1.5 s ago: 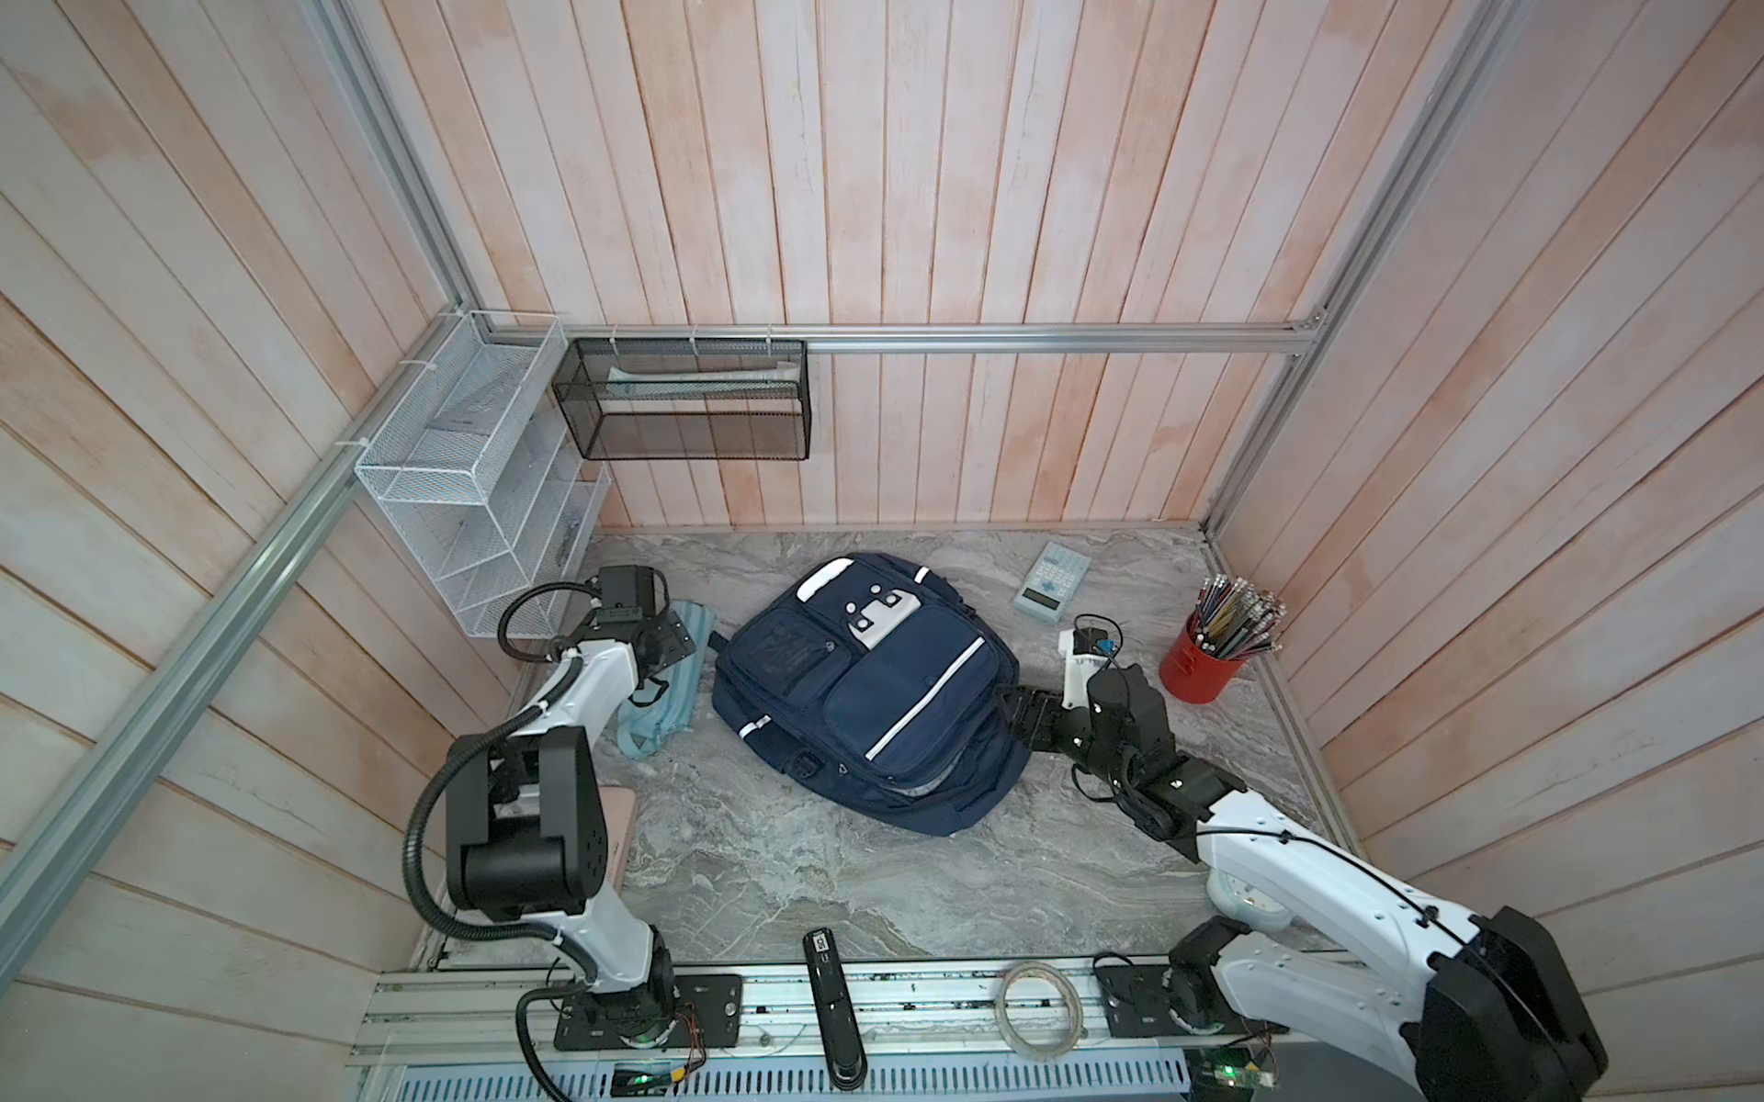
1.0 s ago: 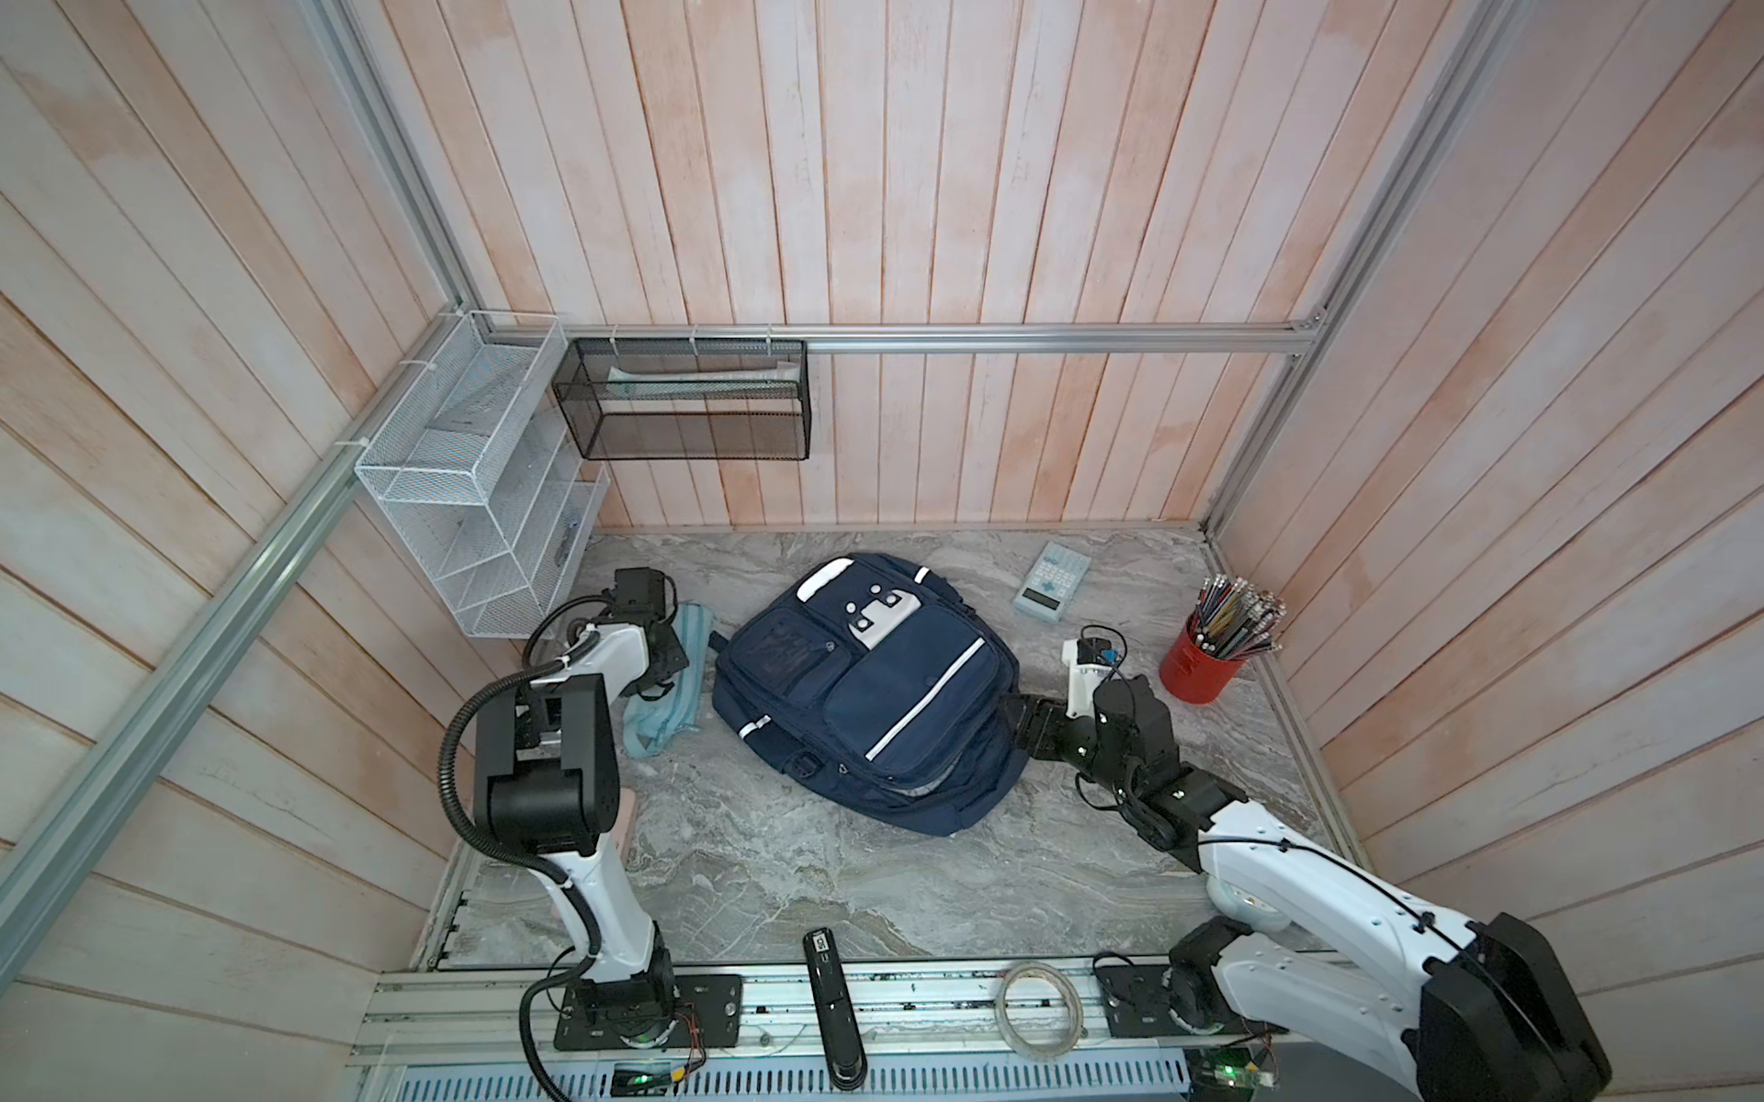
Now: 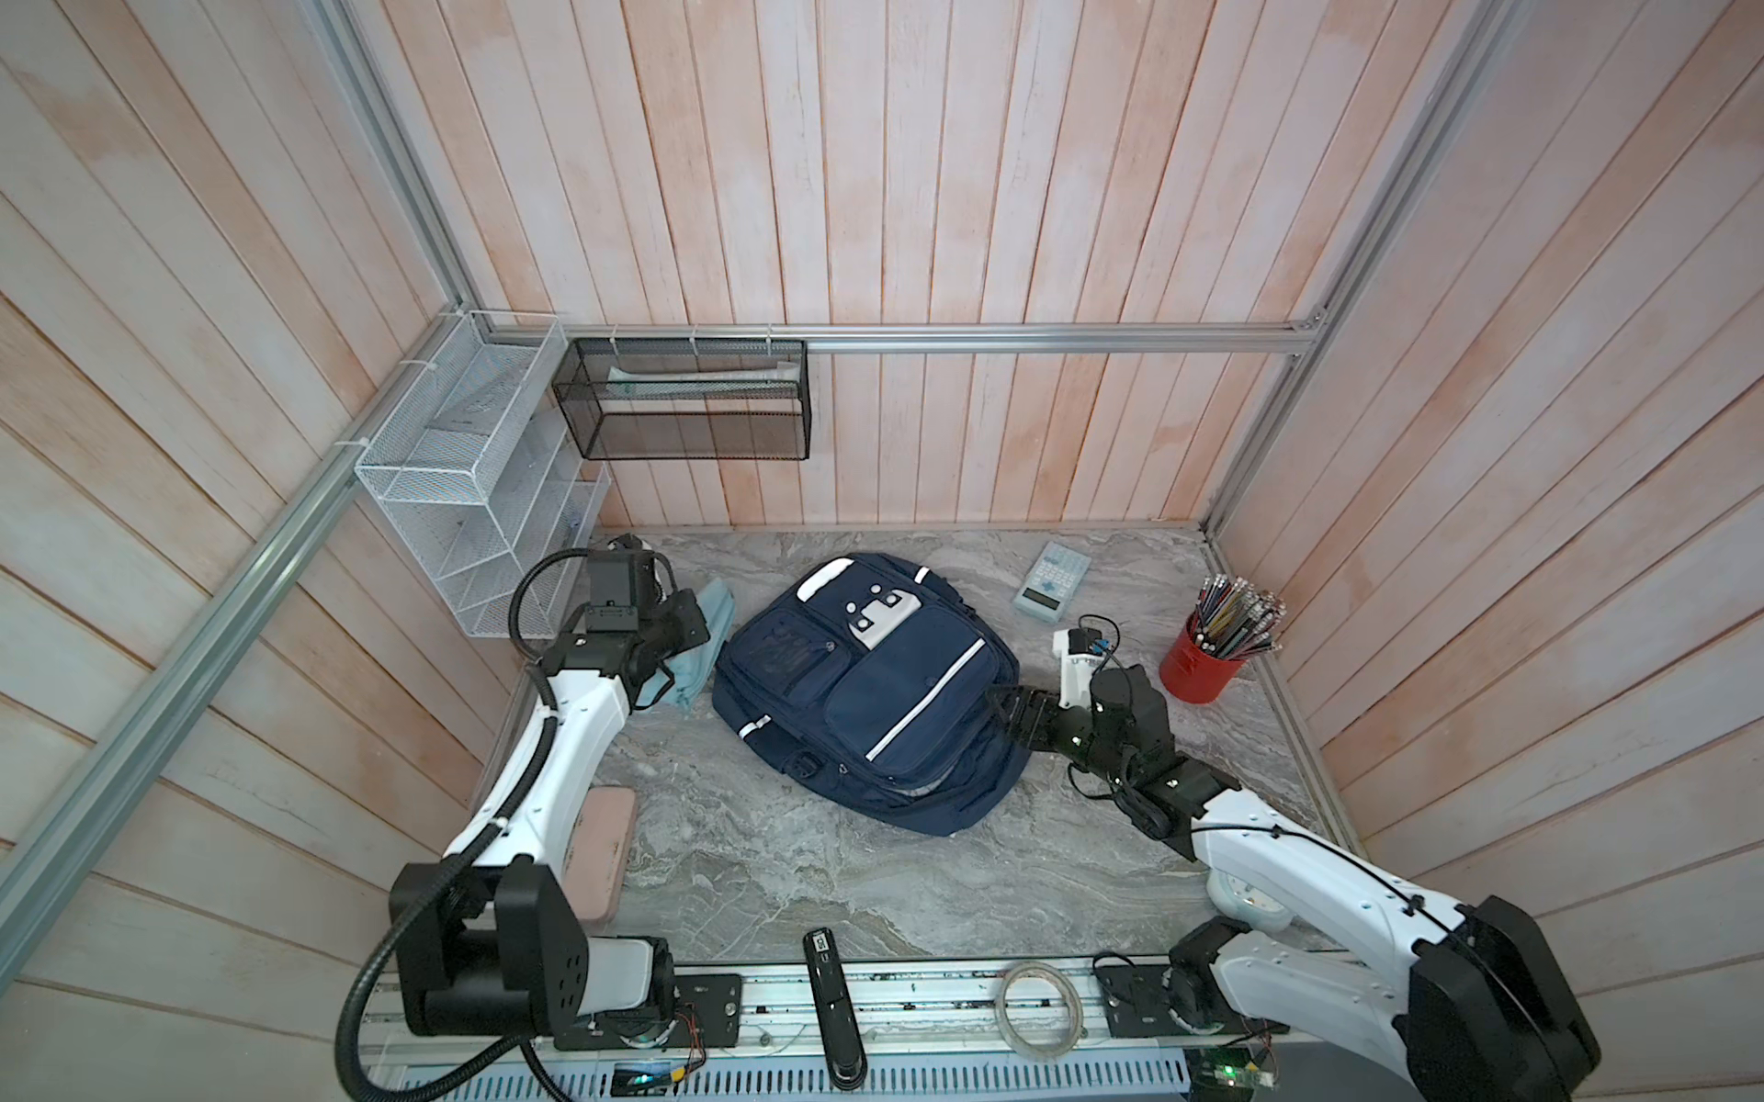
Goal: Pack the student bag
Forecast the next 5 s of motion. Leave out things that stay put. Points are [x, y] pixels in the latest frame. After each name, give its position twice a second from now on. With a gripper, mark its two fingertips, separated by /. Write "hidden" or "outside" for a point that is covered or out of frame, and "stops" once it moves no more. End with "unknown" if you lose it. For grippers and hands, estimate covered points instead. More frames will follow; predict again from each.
light blue pencil case: [686, 650] [789, 679] [891, 708] [981, 705] [1088, 682] [1091, 693] [1004, 719] hidden hidden hidden hidden
robot's left gripper: [686, 618]/[686, 618] [835, 658]/[835, 658] [923, 689]/[923, 689] [910, 703]/[940, 696] [929, 699]/[974, 714] [951, 698]/[952, 698] [932, 638]/[932, 638] [938, 641]/[938, 641] [940, 647]/[941, 647] [925, 670]/[952, 674] [805, 734]/[849, 720]
robot's right gripper: [989, 690]/[1020, 695] [934, 686]/[960, 691] [952, 691]/[962, 693] [1009, 692]/[1009, 692] [1148, 665]/[1149, 665] [1131, 680]/[1131, 681] [1051, 713]/[1052, 713] [929, 632]/[930, 633] [952, 645]/[968, 657] [996, 703]/[1033, 702] [936, 819]/[981, 801]

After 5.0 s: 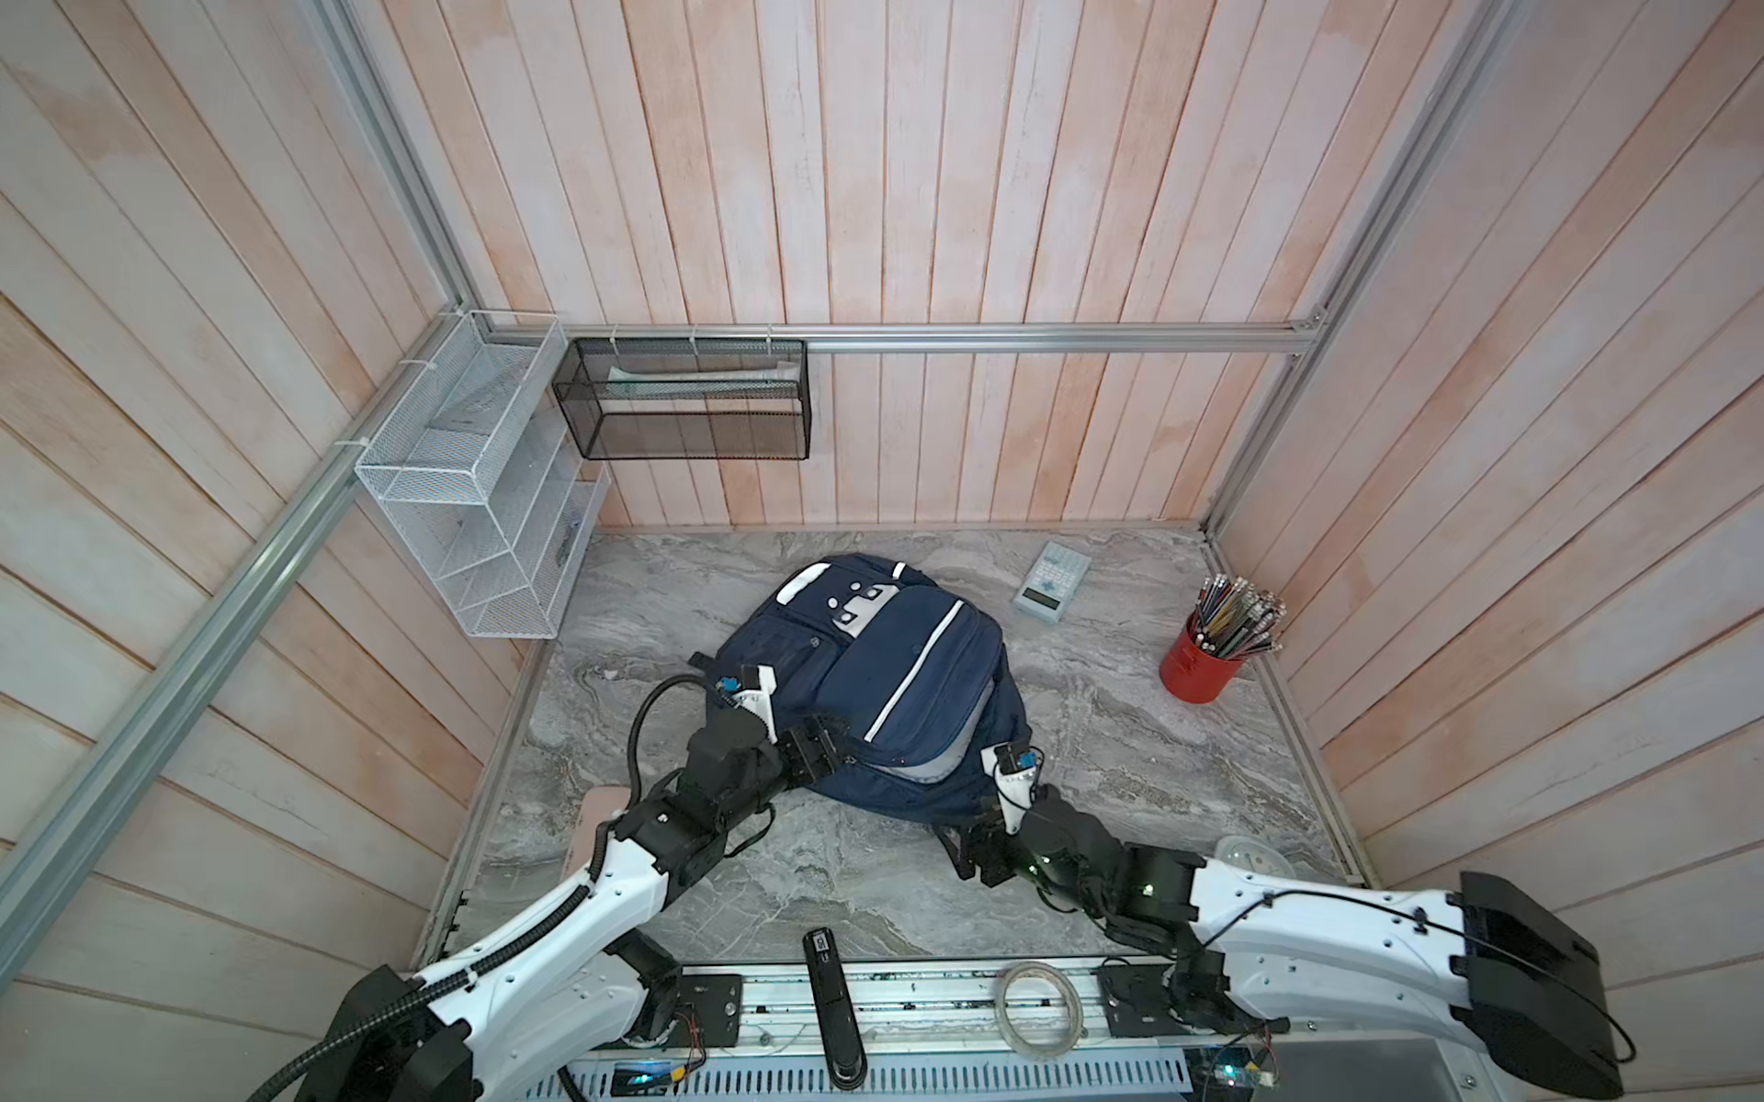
navy blue backpack: [874, 683] [876, 681] [878, 679] [879, 676] [877, 680] [874, 683] [887, 686] [895, 688] [912, 694] stops
robot's left gripper: [805, 734]/[849, 720] [813, 742]/[849, 721] [843, 728]/[848, 725] [841, 723]/[844, 721] [834, 726]/[836, 724] [833, 723]/[835, 721] [854, 730]/[856, 728] [855, 727]/[856, 725] [872, 745]/[874, 743] stops
robot's right gripper: [936, 819]/[981, 801] [864, 796]/[897, 782] [848, 783]/[875, 773] [854, 758]/[856, 757] [885, 779]/[886, 779] [906, 798]/[906, 798] [865, 784]/[887, 771] [871, 761]/[872, 761] [906, 787]/[907, 786] [902, 793]/[924, 780] [887, 768]/[905, 756]

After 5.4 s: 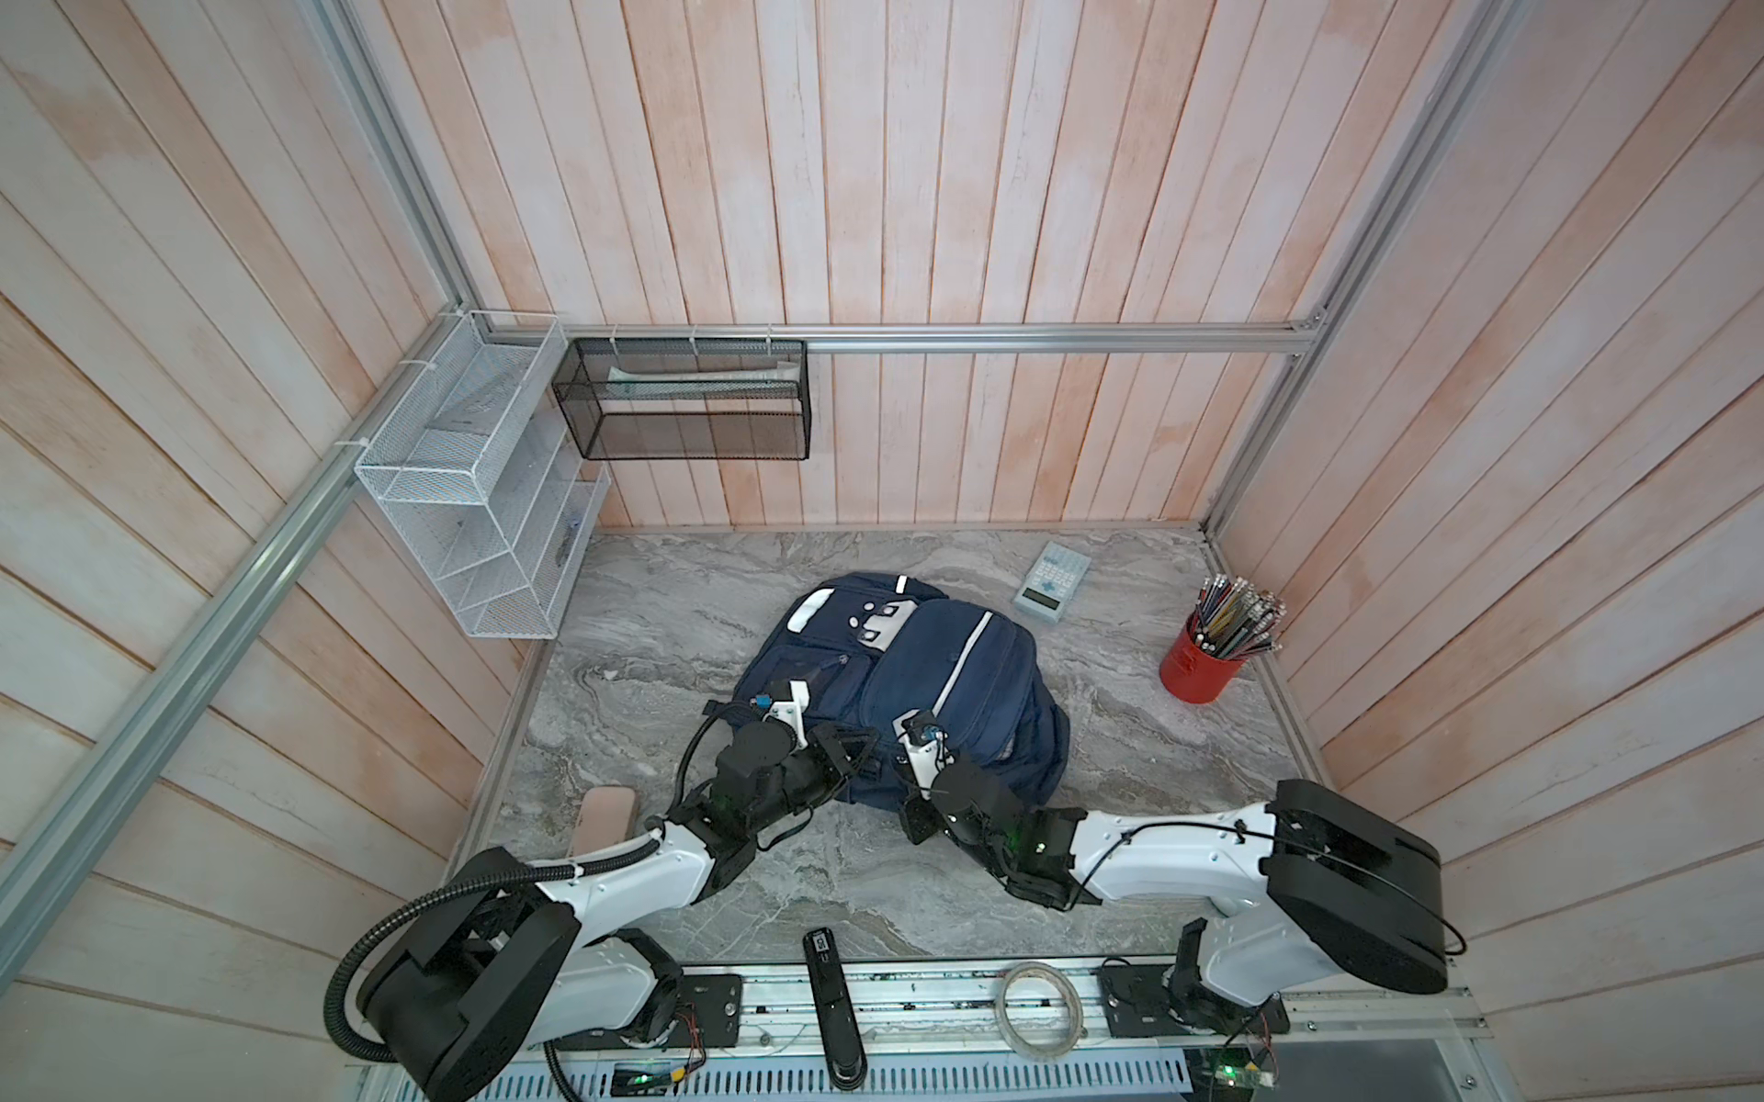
navy blue backpack: [904, 692] [917, 693] [929, 694] [932, 690] [925, 684] [888, 681] [865, 675] [848, 668] [836, 668] [827, 675] [840, 660]
robot's left gripper: [874, 736]/[875, 734] [894, 745]/[895, 743] [884, 756]/[904, 739] [894, 760]/[913, 744] [887, 742]/[888, 741] [836, 720]/[837, 719] [731, 664]/[751, 641] [779, 747]/[803, 724] [800, 720]/[800, 720] [776, 724]/[776, 724] [732, 670]/[755, 652]
robot's right gripper: [895, 761]/[897, 760] [920, 781]/[922, 780] [920, 779]/[923, 777] [927, 776]/[930, 775] [950, 786]/[952, 786] [997, 761]/[998, 760] [858, 756]/[859, 755] [793, 753]/[795, 752] [836, 761]/[837, 760] [938, 718]/[940, 718] [851, 721]/[853, 720]

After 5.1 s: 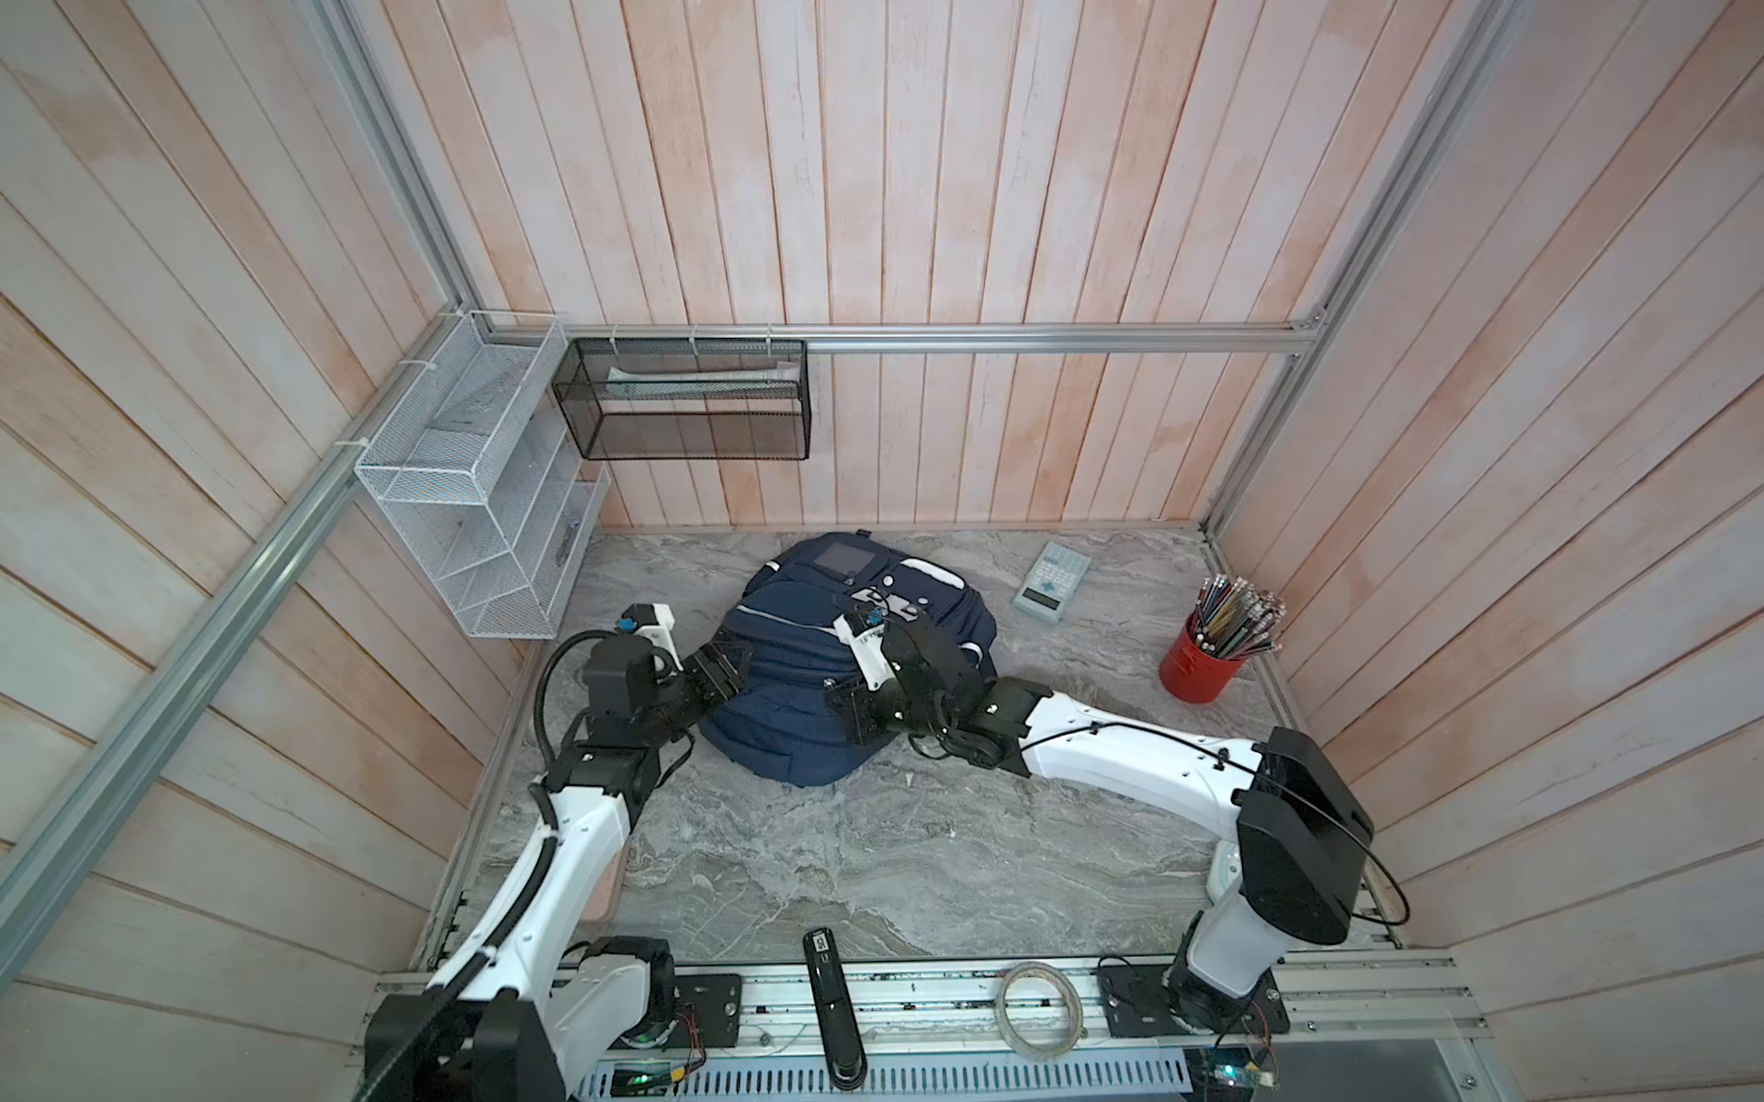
robot's left gripper: [724, 668]/[751, 650] [802, 693]/[816, 683] [810, 705]/[810, 704] [811, 701]/[812, 701] [808, 709]/[808, 708] [811, 713]/[812, 713] stops
robot's right gripper: [827, 697]/[828, 696] [818, 723]/[819, 722] [905, 739]/[906, 739] [923, 712]/[925, 712] [872, 731]/[875, 729] [977, 698]/[985, 697] [920, 701]/[925, 700] [871, 710]/[875, 709] [885, 718]/[897, 715] [891, 746]/[913, 733] [878, 738]/[880, 737]

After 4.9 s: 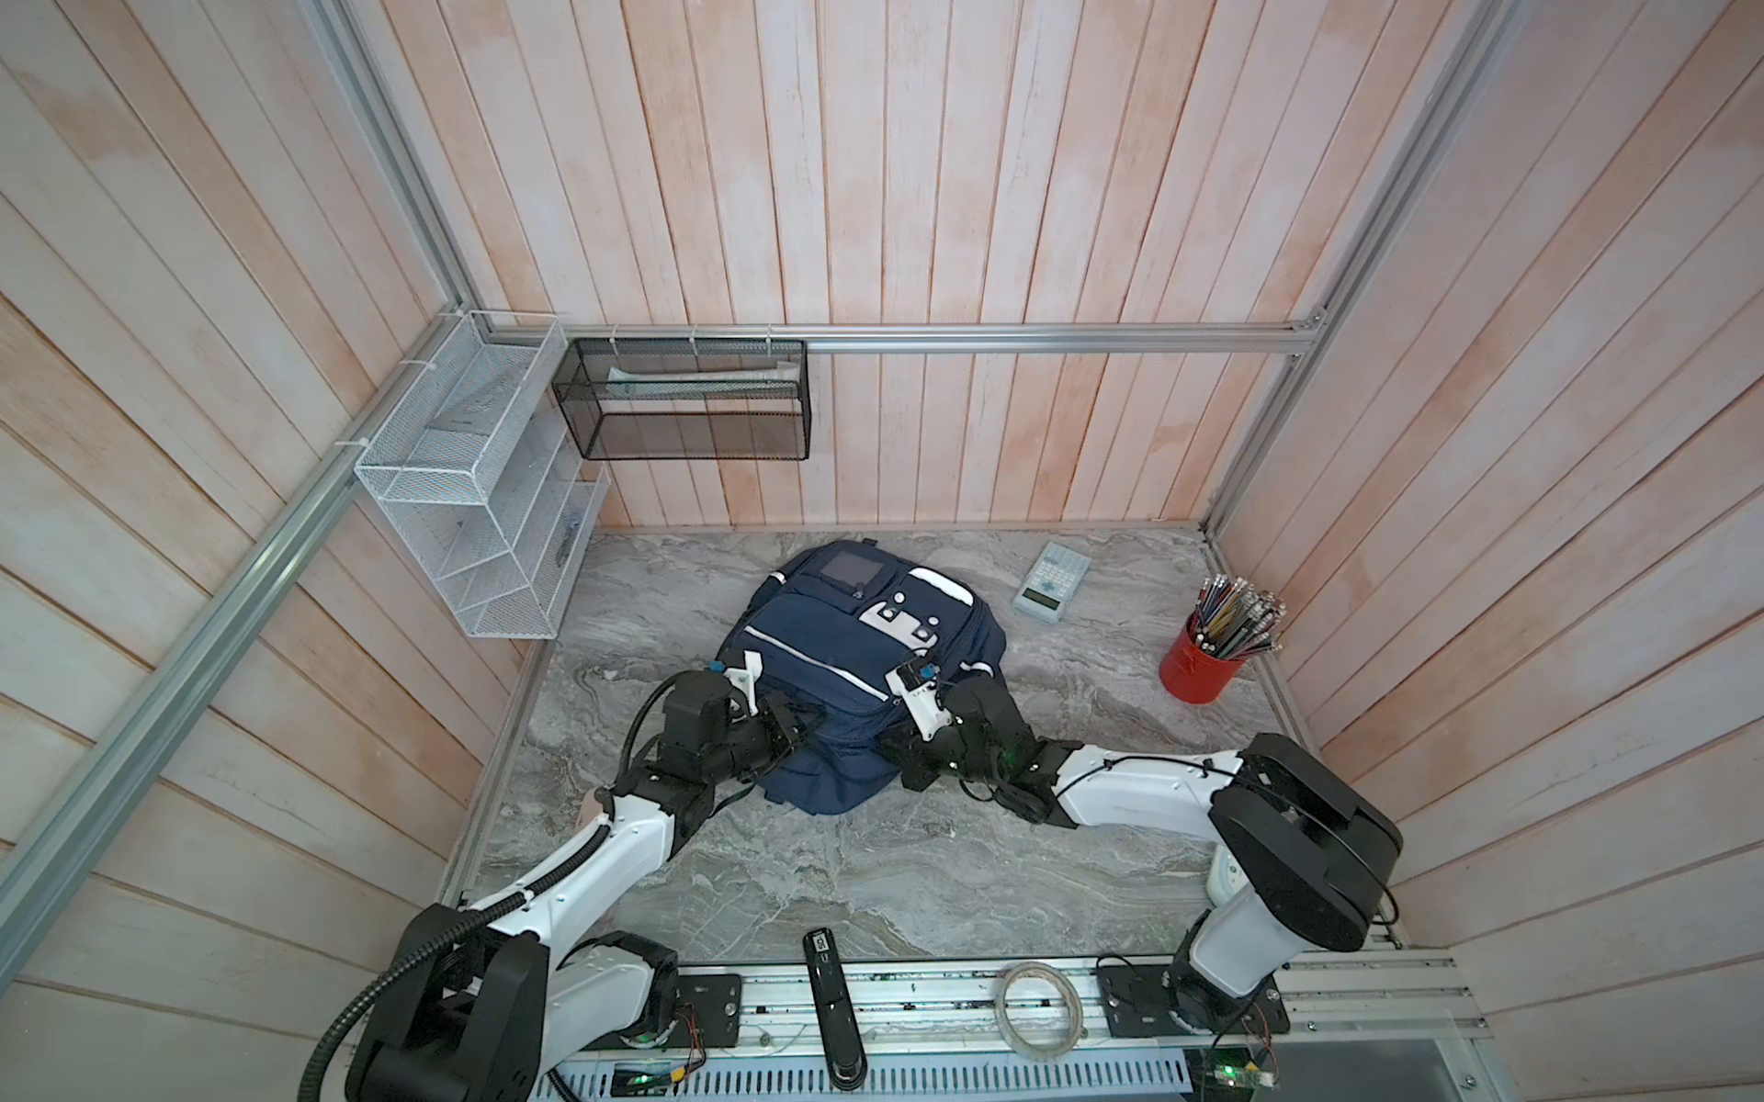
navy blue backpack: [860, 669] [858, 677] [858, 683] [858, 684] [840, 691] [849, 700] [849, 700] [842, 698] [834, 698] [837, 699] [858, 698]
robot's left gripper: [825, 714]/[825, 714] [814, 720]/[814, 720] [801, 732]/[824, 714] [815, 732]/[845, 716] [743, 694]/[761, 680] [700, 664]/[736, 641] [749, 733]/[773, 718] [766, 745]/[785, 734] [788, 743]/[815, 737] [792, 736]/[792, 736] [744, 704]/[744, 704]
robot's right gripper: [877, 737]/[878, 737] [941, 712]/[942, 711] [973, 693]/[1001, 689] [911, 646]/[934, 637] [865, 723]/[876, 716] [875, 694]/[918, 646] [845, 749]/[856, 694] [823, 733]/[823, 731] stops

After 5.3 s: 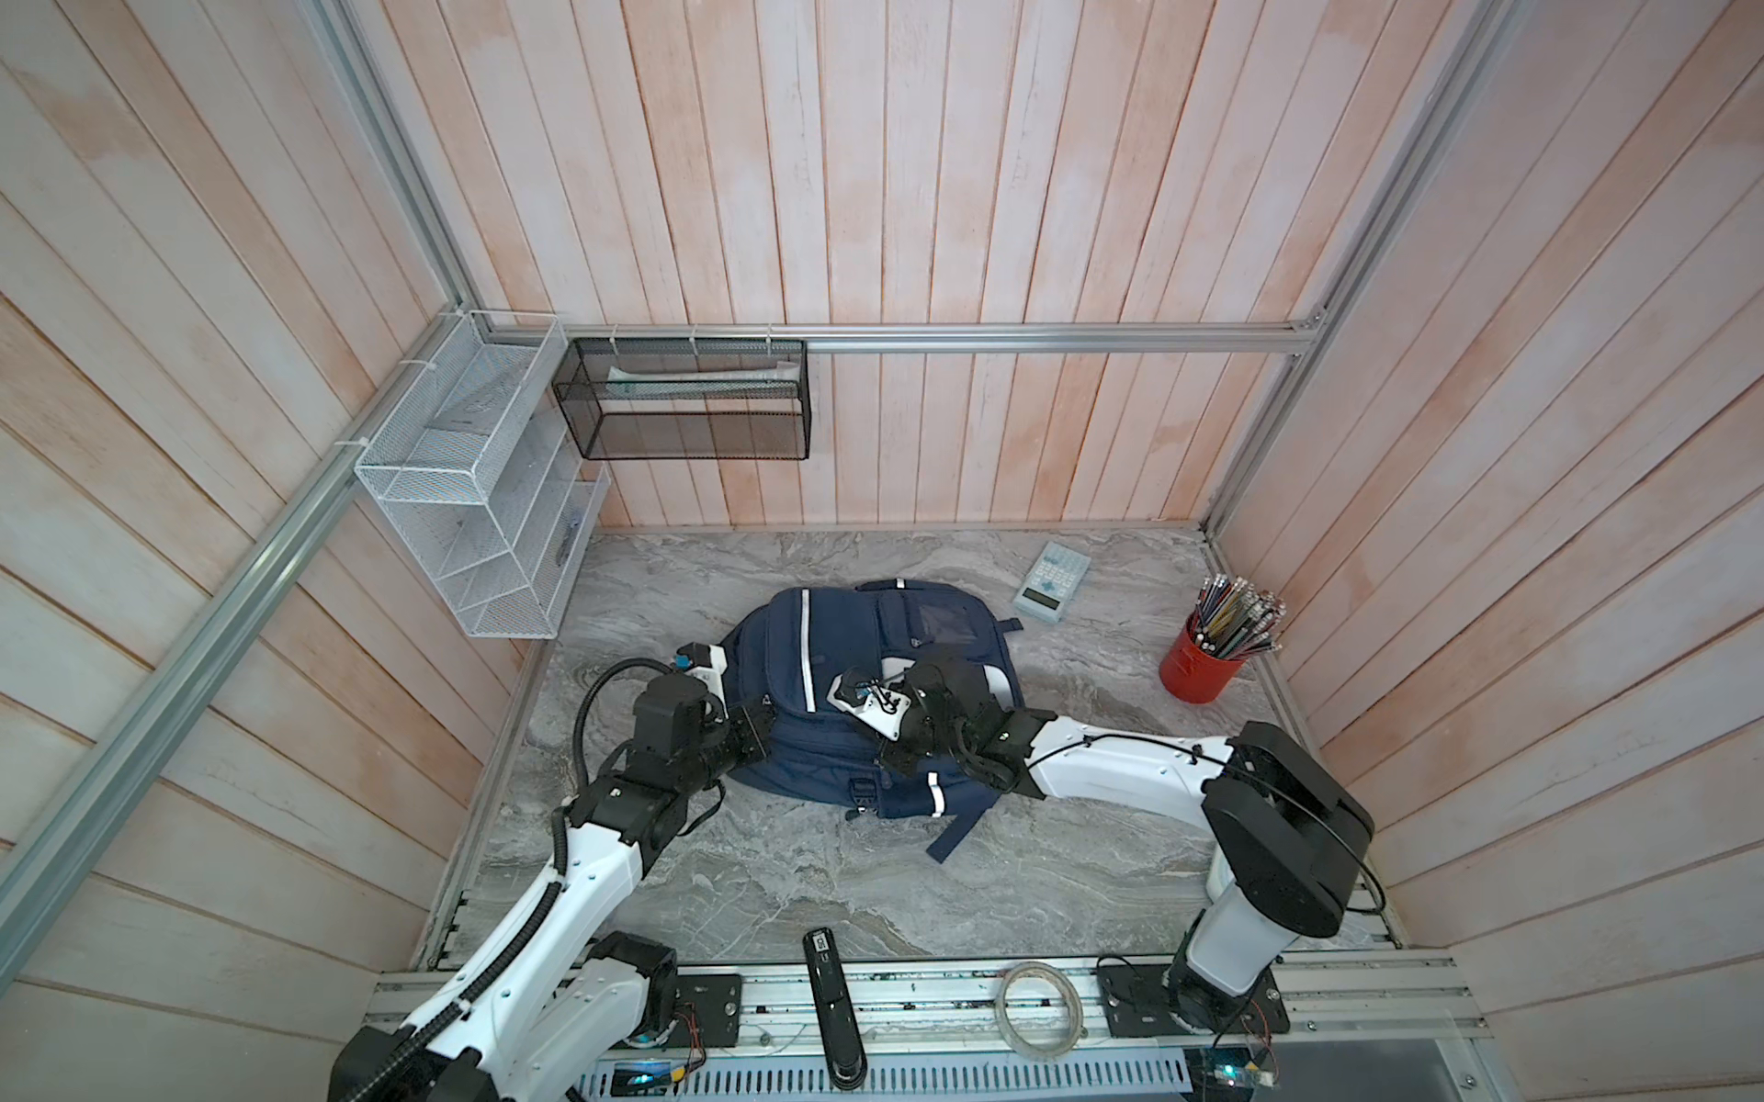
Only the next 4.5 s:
robot's left gripper: [771, 712]/[771, 712] [837, 790]/[837, 790] [792, 757]/[792, 756] [728, 707]/[728, 706] [787, 779]/[787, 779] [810, 777]/[811, 777] [780, 758]/[781, 758] [756, 740]/[786, 731] [871, 724]/[927, 752] [888, 699]/[888, 699]
robot's right gripper: [852, 725]/[854, 720] [848, 799]/[865, 741] [847, 765]/[849, 761] [874, 755]/[875, 751] [934, 725]/[972, 688] [848, 764]/[869, 720] [854, 756]/[854, 754] [896, 730]/[901, 719] [948, 728]/[985, 700] [966, 707]/[1006, 695]

